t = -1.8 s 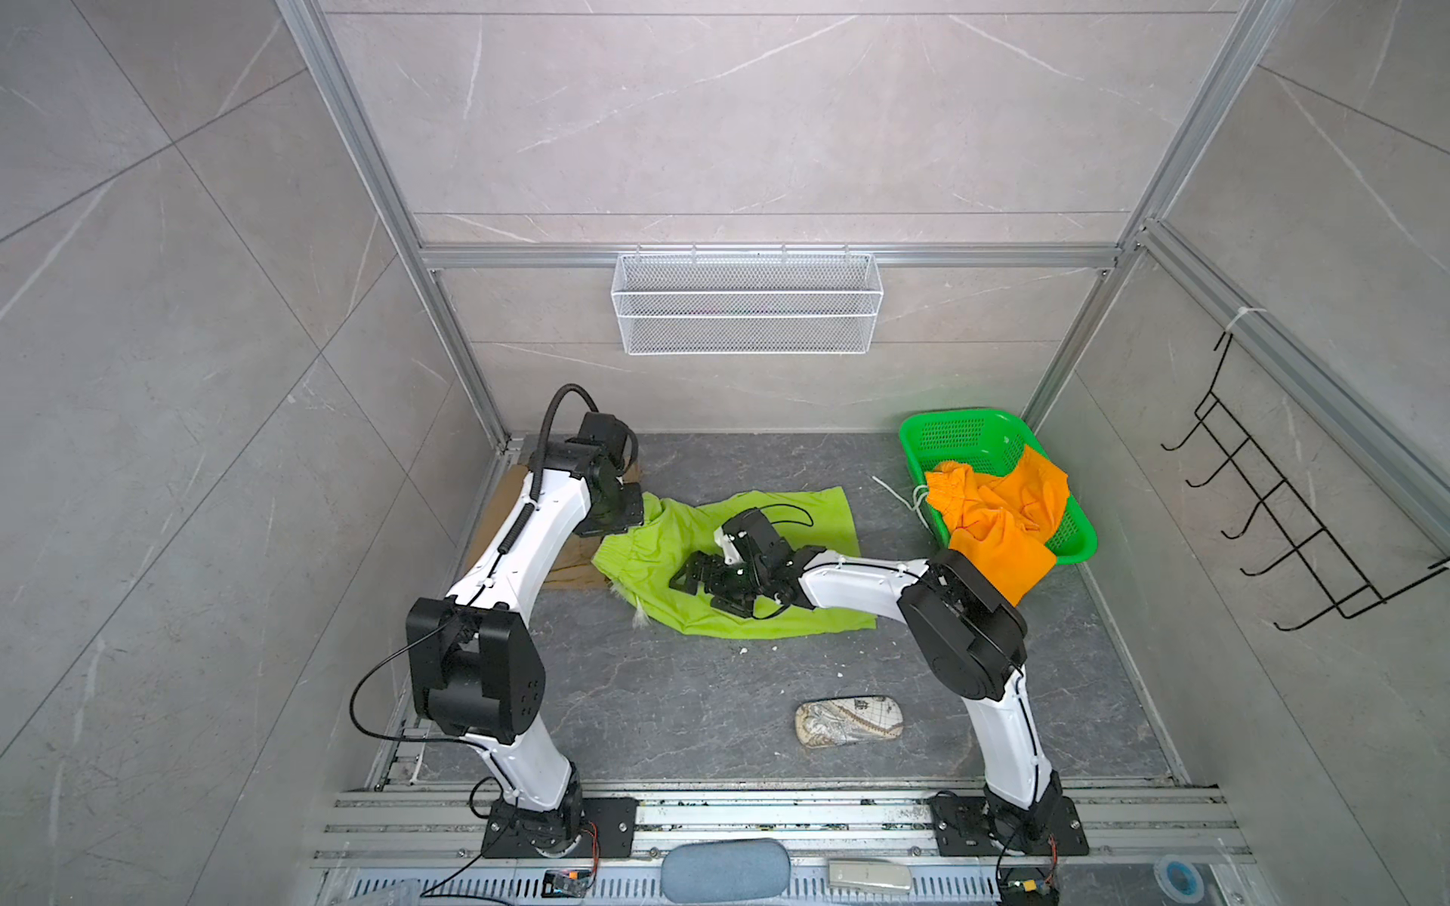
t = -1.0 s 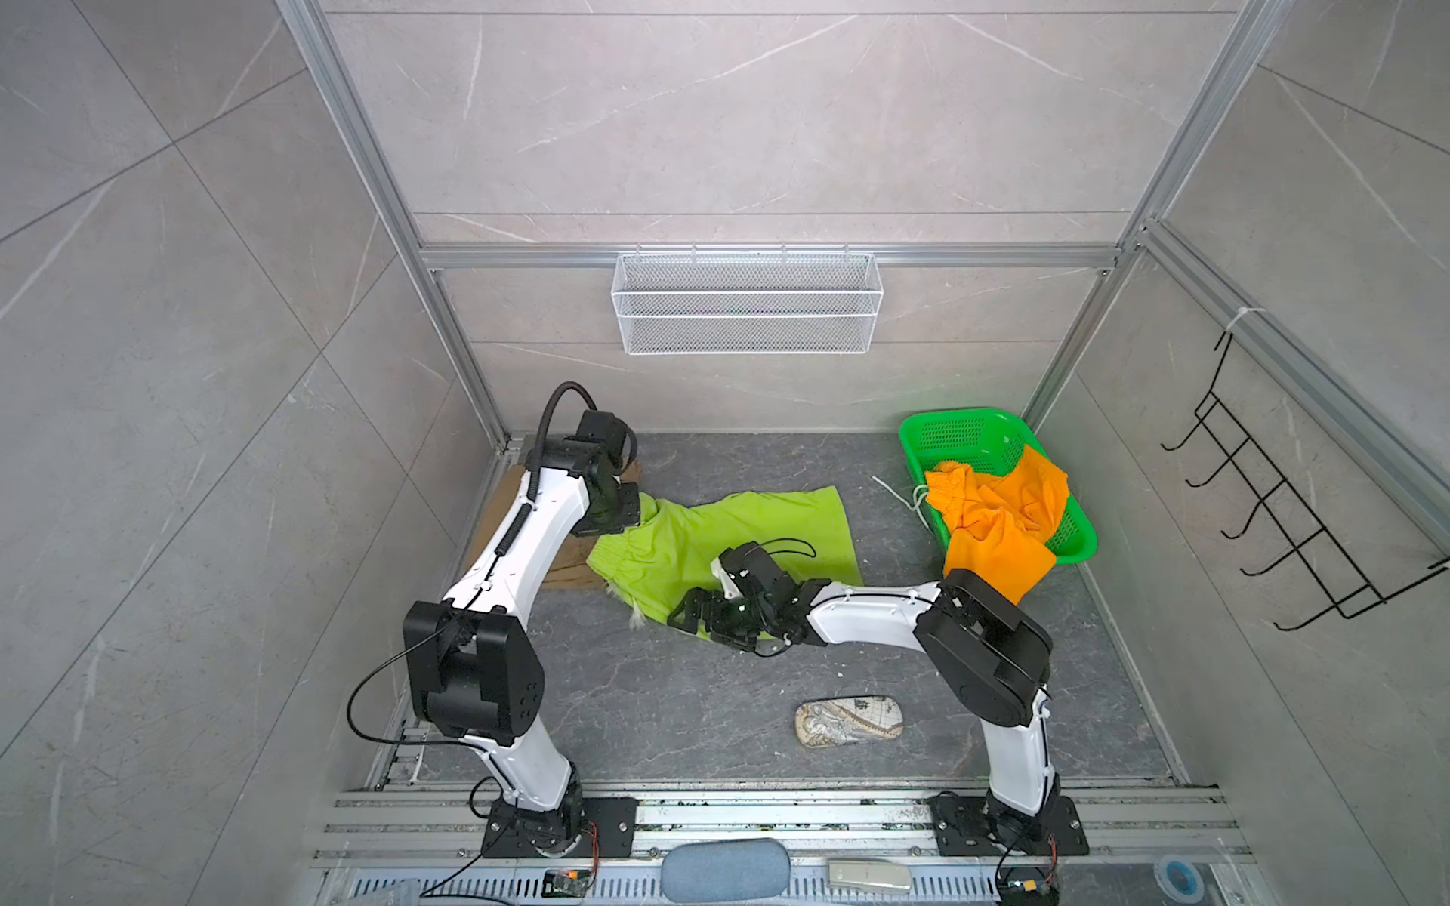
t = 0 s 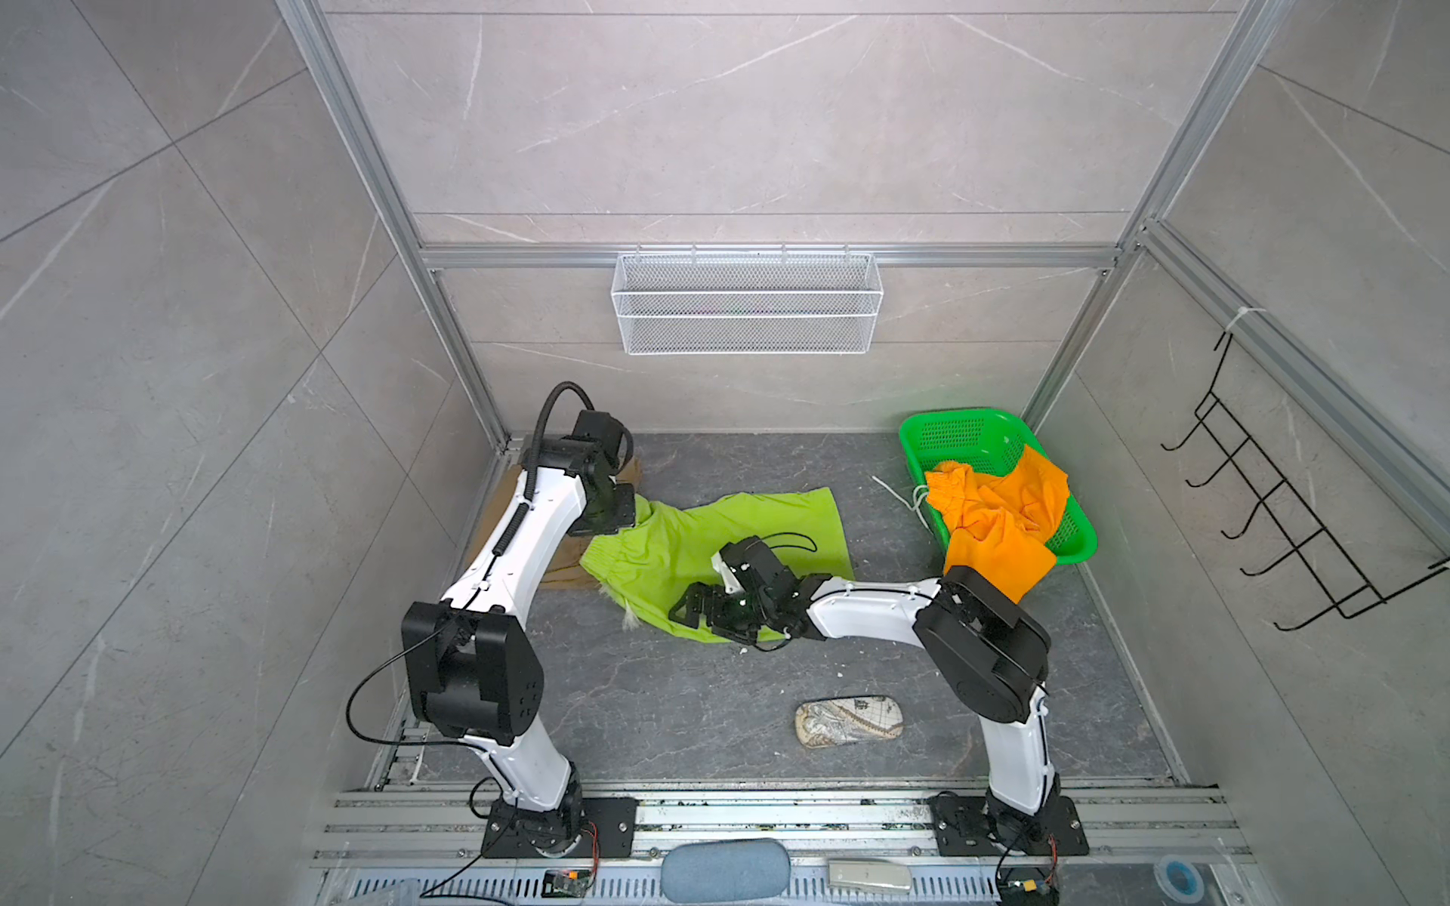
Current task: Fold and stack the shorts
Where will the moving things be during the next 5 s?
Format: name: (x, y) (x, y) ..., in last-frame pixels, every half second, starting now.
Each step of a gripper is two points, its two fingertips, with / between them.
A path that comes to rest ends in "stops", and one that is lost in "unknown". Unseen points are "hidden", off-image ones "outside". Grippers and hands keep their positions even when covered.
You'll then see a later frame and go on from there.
robot's left gripper: (607, 526)/(609, 526) (589, 508)/(592, 508) (620, 498)/(622, 499) (680, 500)/(682, 500) (717, 507)/(719, 507) (745, 525)/(753, 524) (703, 488)/(755, 485) (691, 589)/(731, 562) (683, 622)/(719, 591) (669, 558)/(712, 534) (677, 586)/(717, 562)
robot's right gripper: (670, 615)/(712, 629) (800, 537)/(846, 554) (786, 572)/(832, 585) (774, 580)/(820, 592) (770, 577)/(816, 589) (768, 576)/(813, 589) (791, 555)/(838, 570) (741, 540)/(785, 557) (733, 581)/(775, 599) (749, 548)/(789, 567) (739, 528)/(776, 548)

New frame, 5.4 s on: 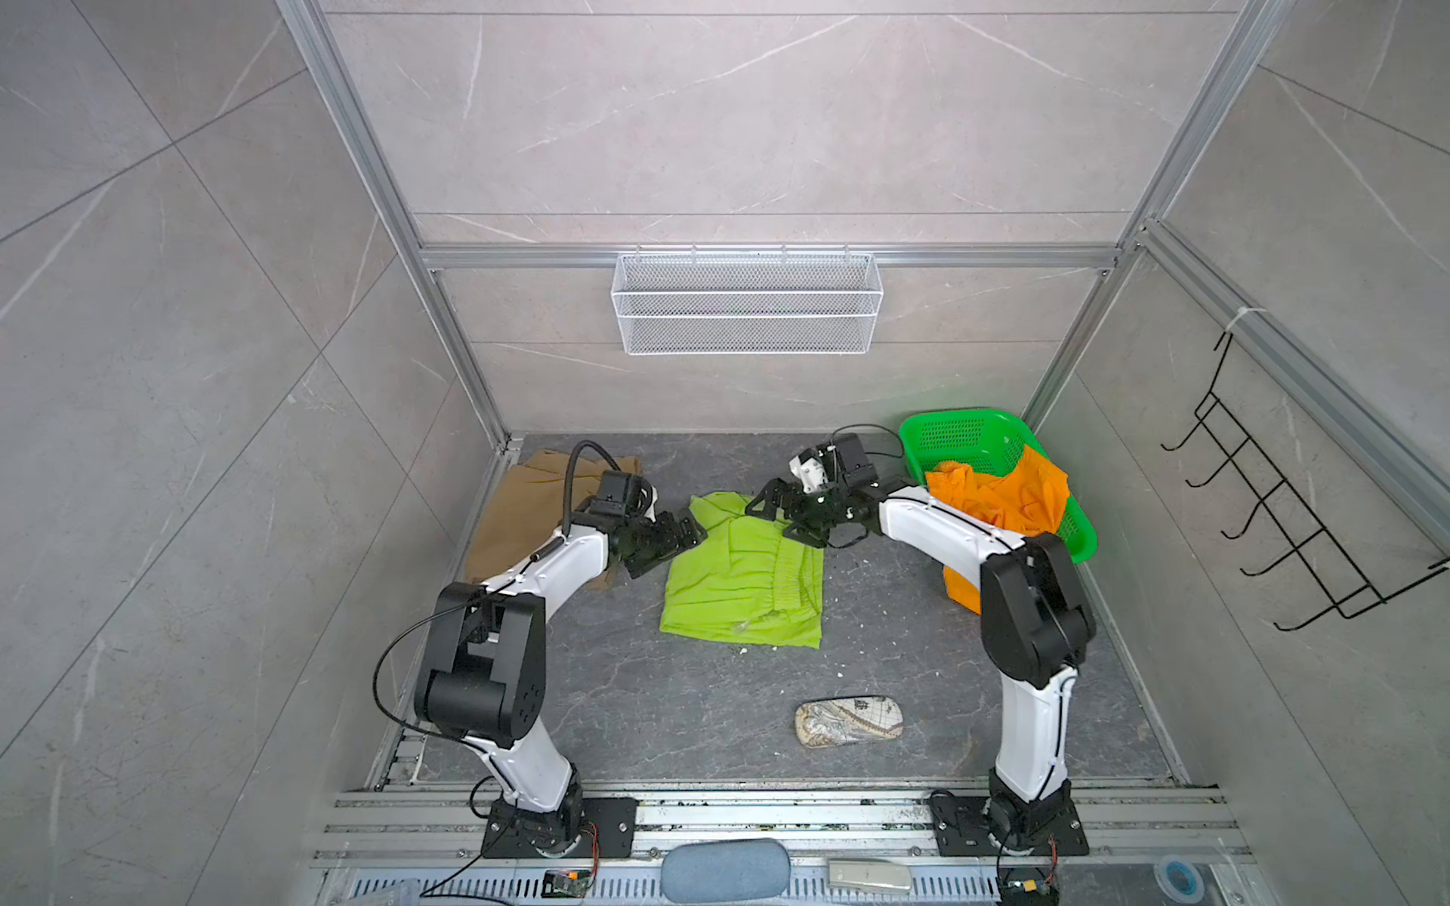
lime green shorts: (745, 571) (745, 571) (742, 569) (712, 560) (635, 537) (606, 521) (591, 507) (583, 507) (580, 516) stops
robot's left gripper: (665, 559)/(706, 536) (668, 562)/(706, 547) (684, 568)/(693, 564) (660, 524)/(661, 524) (609, 479)/(611, 479) (603, 458)/(604, 459) (583, 452)/(584, 452) (559, 467)/(560, 467) (522, 497)/(523, 497) (492, 521)/(545, 504) (523, 488)/(569, 463)
robot's right gripper: (746, 511)/(783, 533) (790, 526)/(827, 550) (797, 533)/(833, 556) (802, 529)/(836, 553) (799, 525)/(832, 549) (796, 526)/(827, 550) (795, 526)/(826, 550) (795, 528)/(825, 553) (788, 540)/(818, 566) (775, 549)/(808, 573) (772, 551)/(804, 575)

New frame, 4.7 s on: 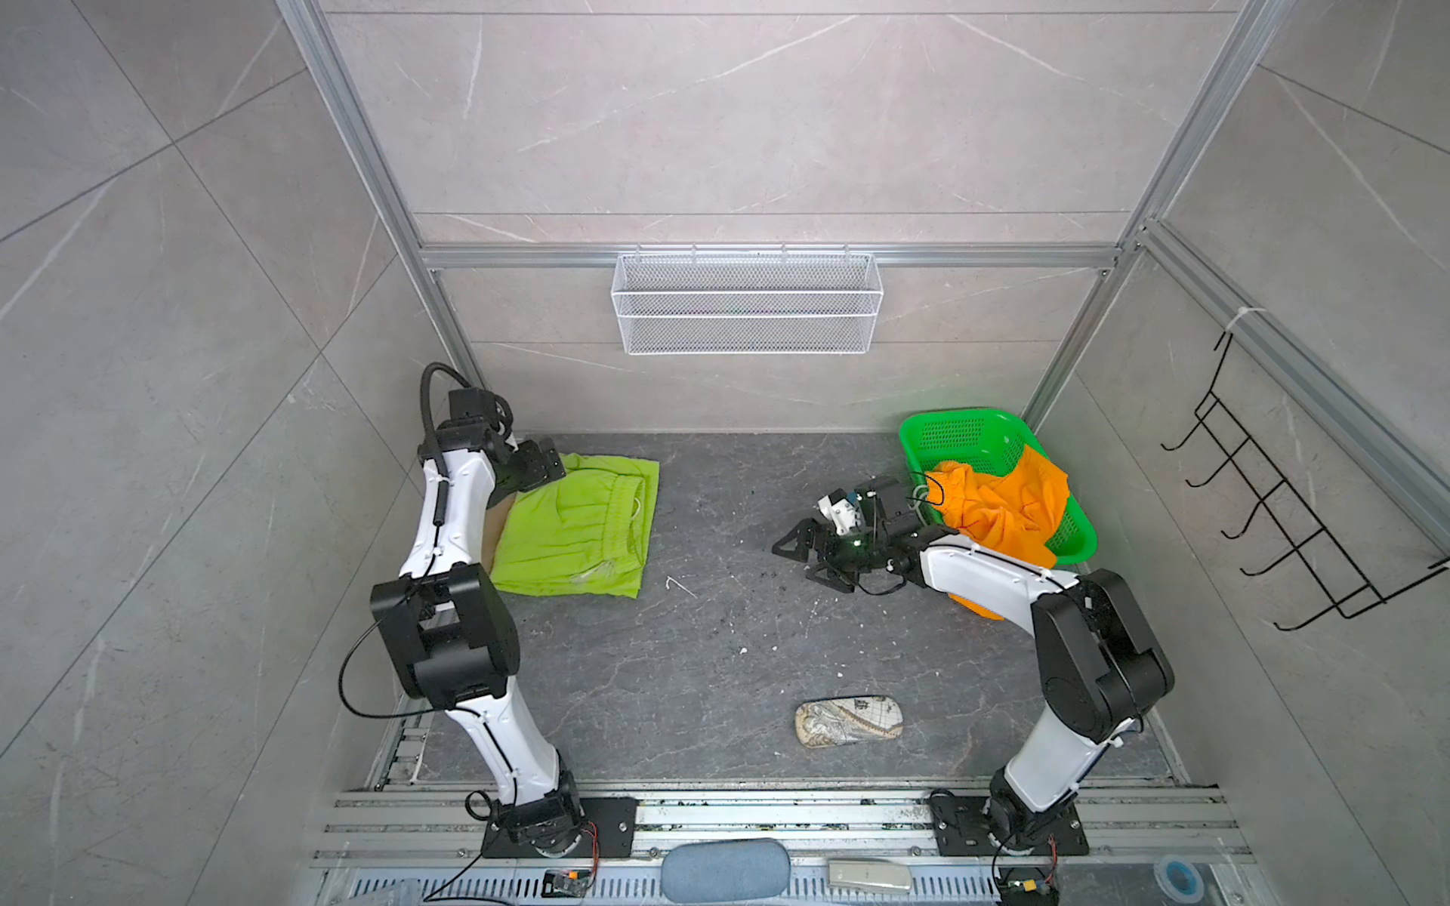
robot's left gripper: (510, 493)/(560, 470) (519, 493)/(560, 467) (509, 504)/(546, 481) (522, 512)/(536, 503) (525, 490)/(527, 489) (512, 469)/(514, 468) (507, 489)/(512, 485) (490, 516)/(530, 485) (528, 493)/(569, 463) (560, 518)/(589, 484) (606, 510)/(635, 478)

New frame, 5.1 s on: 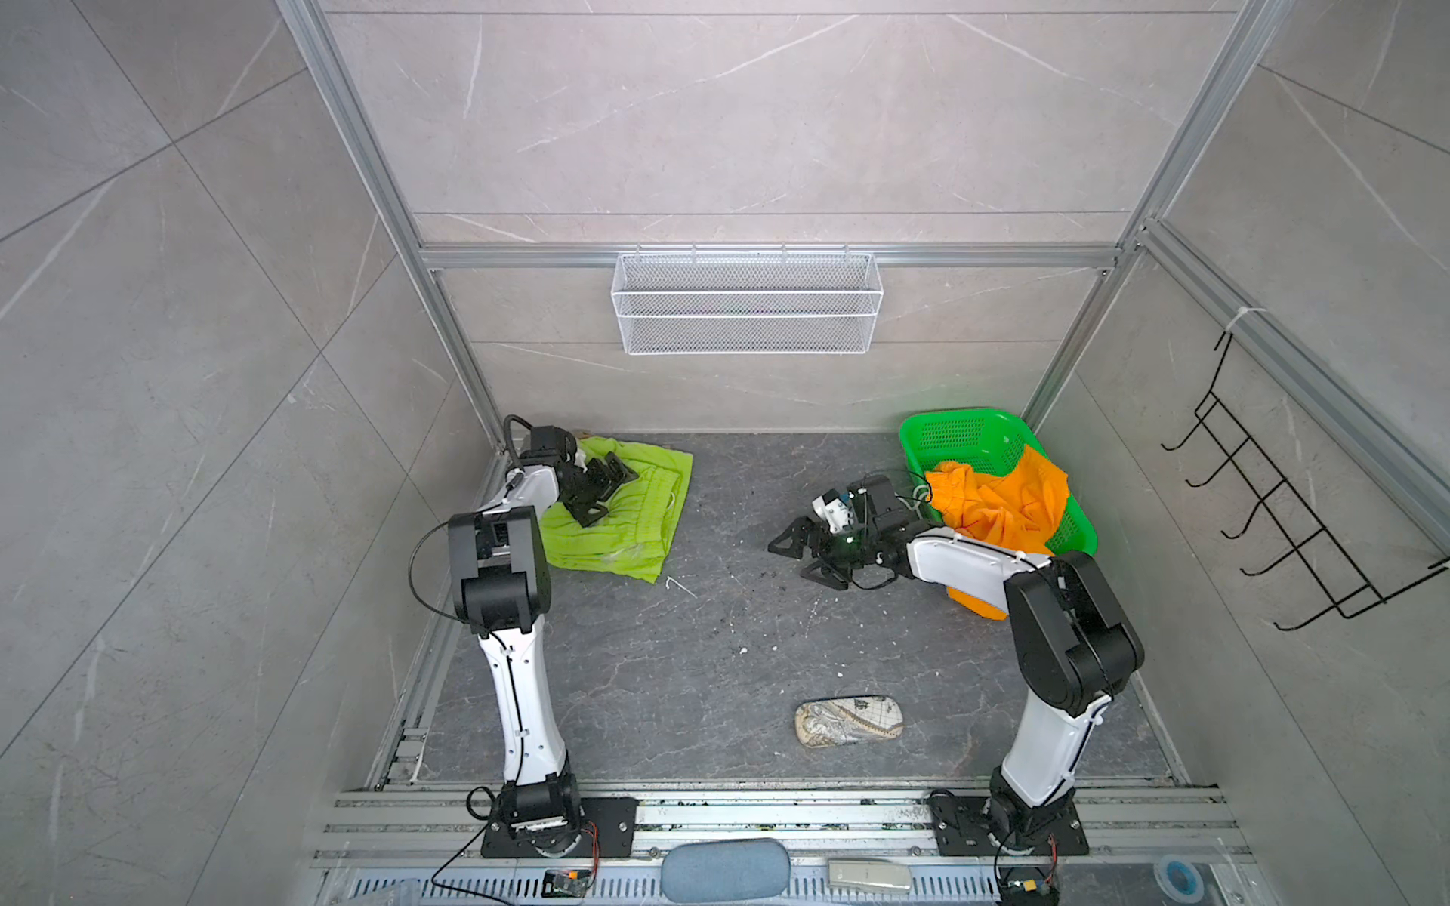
orange shorts: (999, 523) (999, 523) (999, 523) (999, 523) (999, 523) (999, 523) (999, 523) (999, 523) (998, 527) (995, 525) (974, 442)
robot's left gripper: (609, 510)/(636, 476) (587, 512)/(601, 470) (591, 504)/(603, 461) (635, 459)/(663, 426) (585, 472)/(607, 437) (570, 474)/(590, 438) (546, 474)/(565, 437) (566, 416)/(603, 387) (754, 434)/(805, 464) (764, 457)/(813, 487) (749, 459)/(807, 475)
robot's right gripper: (769, 549)/(800, 573) (770, 553)/(802, 577) (772, 555)/(804, 578) (772, 555)/(806, 578) (774, 558)/(808, 581) (774, 558)/(808, 581) (776, 560)/(811, 584) (830, 492)/(877, 508) (942, 485)/(990, 515) (954, 491)/(956, 492) (966, 377)/(969, 378)

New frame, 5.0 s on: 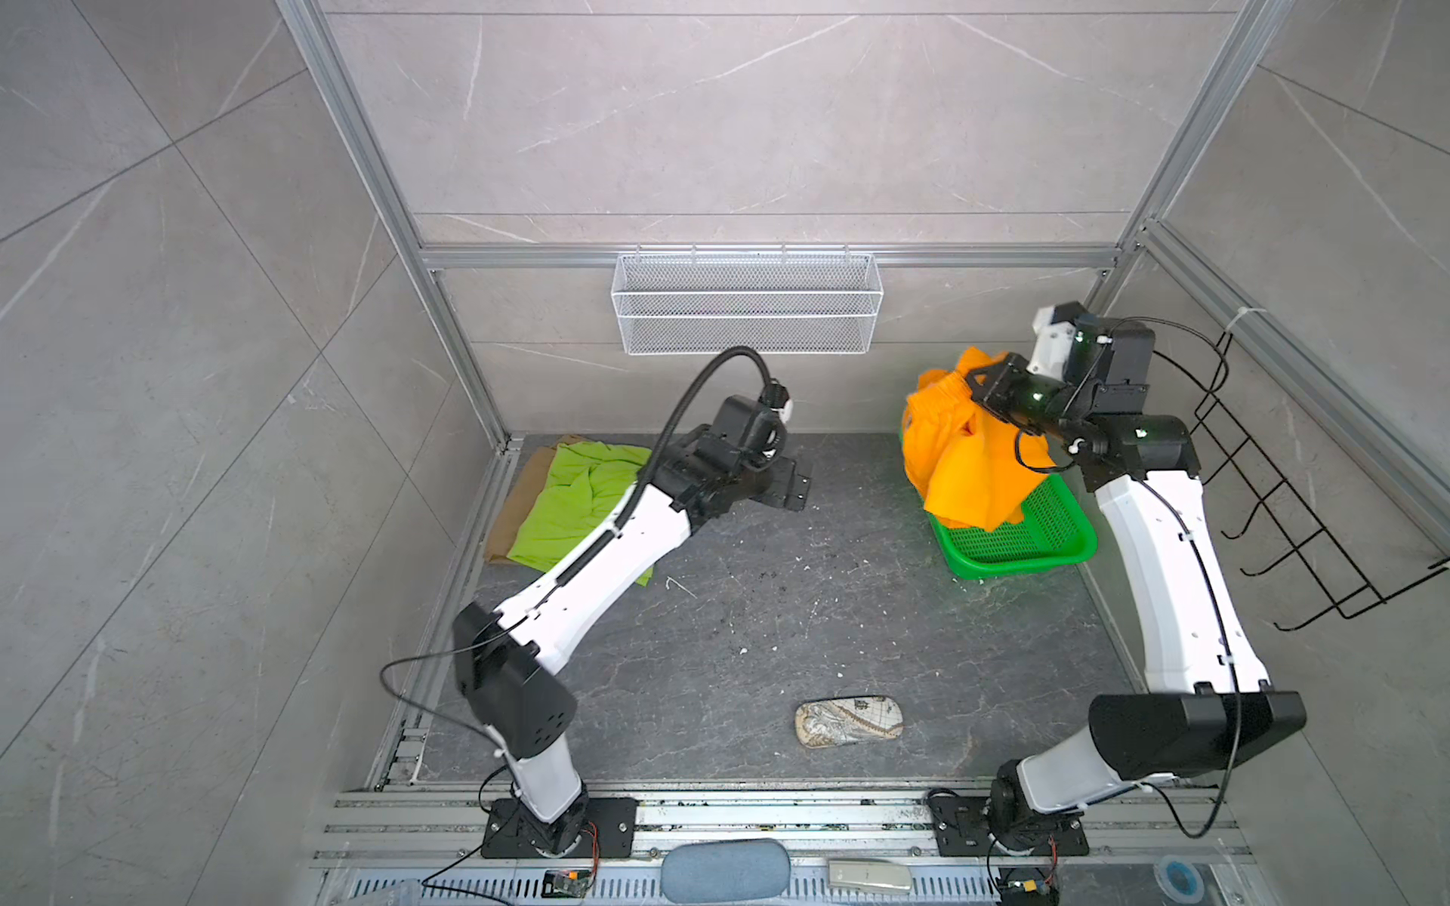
orange shorts: (974, 442) (810, 547) (783, 569) (787, 563) (792, 562) (793, 562) (786, 554) (776, 565) (766, 580) (766, 580) (757, 558)
robot's left gripper: (749, 459)/(807, 476) (643, 545)/(691, 522) (660, 585)/(703, 558) (666, 614)/(704, 584) (683, 622)/(708, 594) (703, 599)/(703, 598) (692, 586)/(693, 585) (644, 574)/(645, 573) (635, 593)/(637, 592) stops
robot's right gripper: (966, 377)/(969, 379) (808, 531)/(848, 549) (832, 612)/(876, 629) (867, 609)/(870, 609) (881, 569)/(914, 579) (819, 629)/(864, 630) (811, 632)/(814, 631) (920, 554)/(923, 555) (893, 581)/(935, 589) (885, 665)/(922, 676) (879, 632)/(882, 633)

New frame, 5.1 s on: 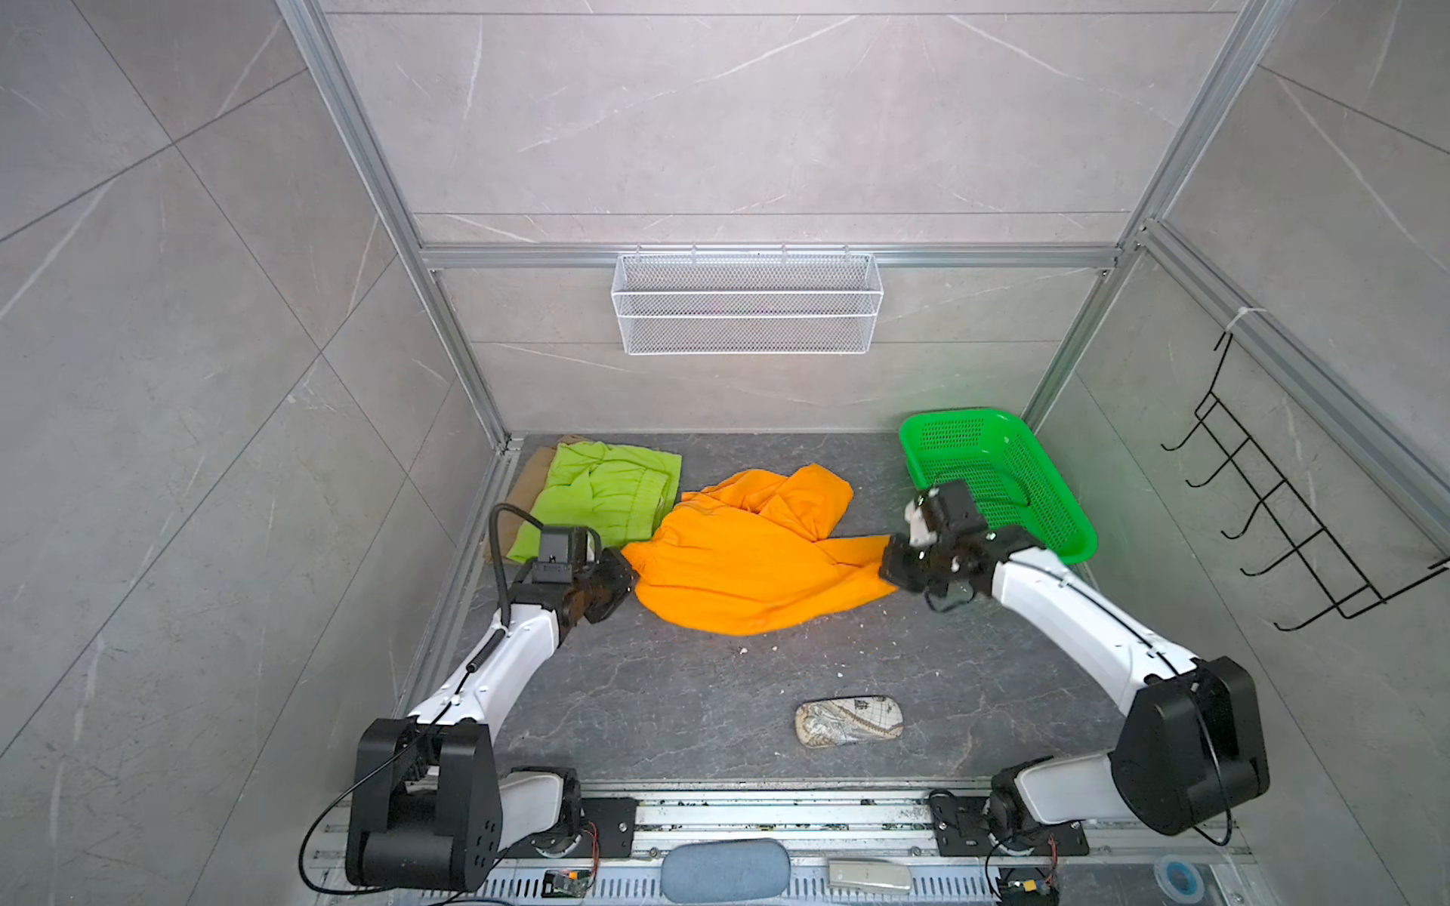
orange shorts: (754, 553) (766, 460) (796, 412) (777, 516) (770, 498) (767, 387) (784, 390) (776, 472) (770, 519) (770, 532) (770, 539)
robot's left gripper: (634, 577)/(635, 576) (614, 390)/(615, 389) (595, 334)/(596, 333) (642, 415)/(643, 414) (648, 433)/(649, 432) (611, 319)/(612, 317) (558, 249)/(559, 248) (646, 399)/(647, 398) (650, 428)/(651, 427) (638, 474)/(639, 473) (634, 487)/(634, 486)
robot's right gripper: (881, 574)/(883, 575) (956, 380)/(959, 381) (1090, 305)/(1090, 308) (955, 359)/(956, 361) (924, 363)/(925, 365) (987, 299)/(988, 301) (1076, 224)/(1077, 226) (920, 374)/(921, 376) (915, 378)/(917, 380) (886, 426)/(897, 432) (870, 457)/(909, 476)

